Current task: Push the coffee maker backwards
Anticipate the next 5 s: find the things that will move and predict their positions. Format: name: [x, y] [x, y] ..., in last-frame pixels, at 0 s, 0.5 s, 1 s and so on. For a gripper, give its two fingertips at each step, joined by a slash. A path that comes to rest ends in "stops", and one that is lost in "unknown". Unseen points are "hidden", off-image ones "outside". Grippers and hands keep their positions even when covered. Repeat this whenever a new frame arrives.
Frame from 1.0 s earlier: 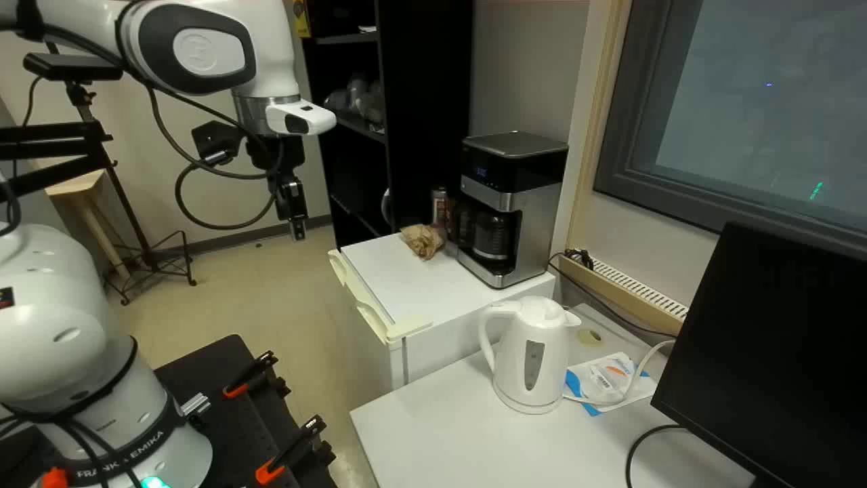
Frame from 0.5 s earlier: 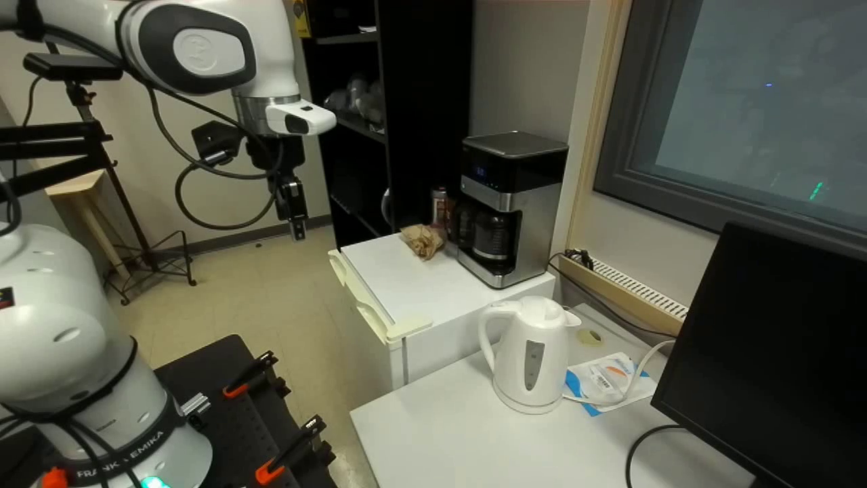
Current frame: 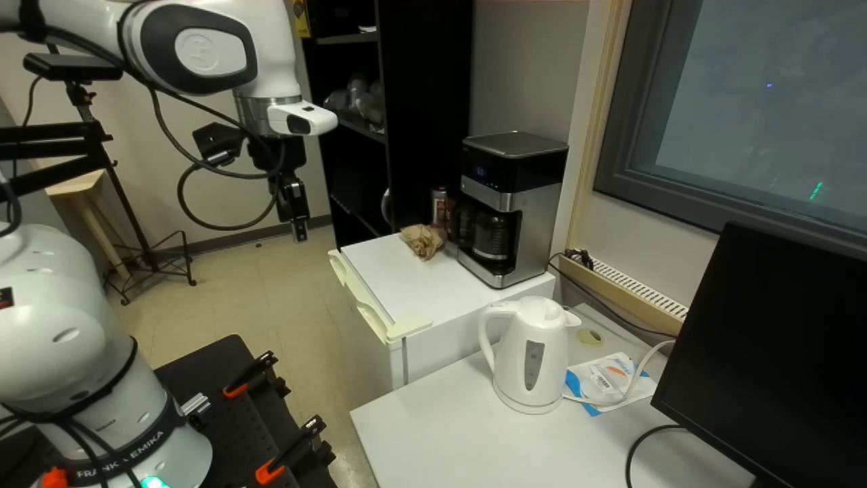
gripper: [304, 241]/[290, 223] [335, 252]/[308, 241] [390, 243]/[347, 247] [426, 231]/[397, 244] [448, 210]/[445, 213] [461, 188]/[461, 188] [470, 183]/[470, 183] [476, 191]/[476, 191] [487, 196]/[487, 197] stops

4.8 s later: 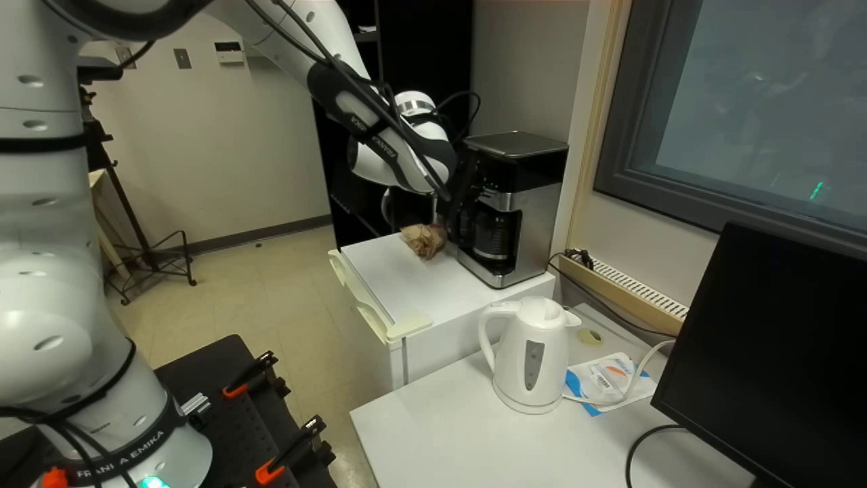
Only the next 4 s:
gripper: [491, 193]/[490, 193] [490, 192]/[489, 192] [491, 192]/[491, 193] [494, 193]/[494, 193] [477, 190]/[476, 190] [446, 191]/[445, 191] [426, 194]/[426, 194] [420, 195]/[420, 196] [415, 203]/[415, 203]

